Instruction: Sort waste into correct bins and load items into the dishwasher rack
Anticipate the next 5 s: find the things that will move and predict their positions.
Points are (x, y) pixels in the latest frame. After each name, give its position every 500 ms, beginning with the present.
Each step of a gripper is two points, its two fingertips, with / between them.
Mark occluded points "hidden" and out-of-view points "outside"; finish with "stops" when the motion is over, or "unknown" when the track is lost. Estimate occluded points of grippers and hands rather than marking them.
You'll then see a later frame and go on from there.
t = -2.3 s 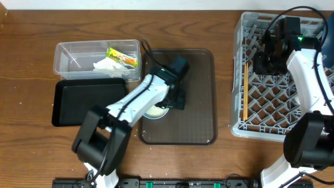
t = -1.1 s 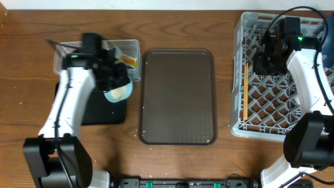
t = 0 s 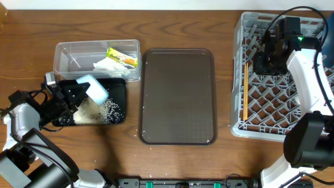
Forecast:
light blue bowl: (93, 89) (91, 92) (93, 86) (128, 87) (163, 88) (182, 87) (188, 81) (187, 79) (208, 59) (277, 24) (306, 33)
left gripper: (86, 89)/(89, 84) (85, 90)/(89, 85) (86, 87)/(90, 81) (127, 89)/(130, 84) (167, 92)/(170, 87) (183, 94)/(187, 87) (167, 94)/(170, 83) (143, 98)/(143, 82) stops
right gripper: (256, 54)/(256, 71) (256, 54)/(256, 71) (256, 54)/(256, 71) (256, 54)/(256, 71) (256, 54)/(256, 71) (247, 53)/(247, 68) (221, 56)/(221, 69) (197, 69)/(201, 79) (218, 53)/(220, 60) (278, 24)/(282, 29) (303, 28)/(308, 30)

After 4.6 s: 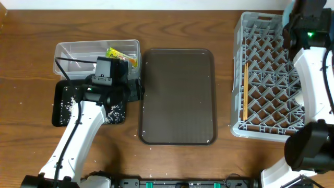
light blue bowl: (293, 17) (309, 37) (313, 44) hidden (280, 57) stops
left gripper: (142, 98)/(142, 82) (142, 98)/(142, 82) (143, 98)/(143, 82) (143, 98)/(143, 82) (143, 98)/(143, 82) (127, 99)/(126, 82) (114, 105)/(96, 97) (112, 109)/(85, 107) stops
right gripper: (292, 18)/(296, 22) (306, 31)/(311, 32) (300, 41)/(305, 43) (275, 51)/(280, 55) (263, 45)/(265, 57) (259, 47)/(259, 62) (260, 64)/(260, 81) (260, 81)/(260, 100) (256, 90)/(264, 104) (252, 96)/(274, 101) (248, 102)/(283, 97)

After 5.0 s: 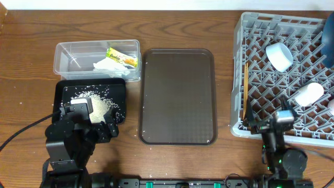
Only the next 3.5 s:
right gripper: (248, 102)/(283, 97) (244, 107)/(278, 103) (243, 109)/(276, 106) stops

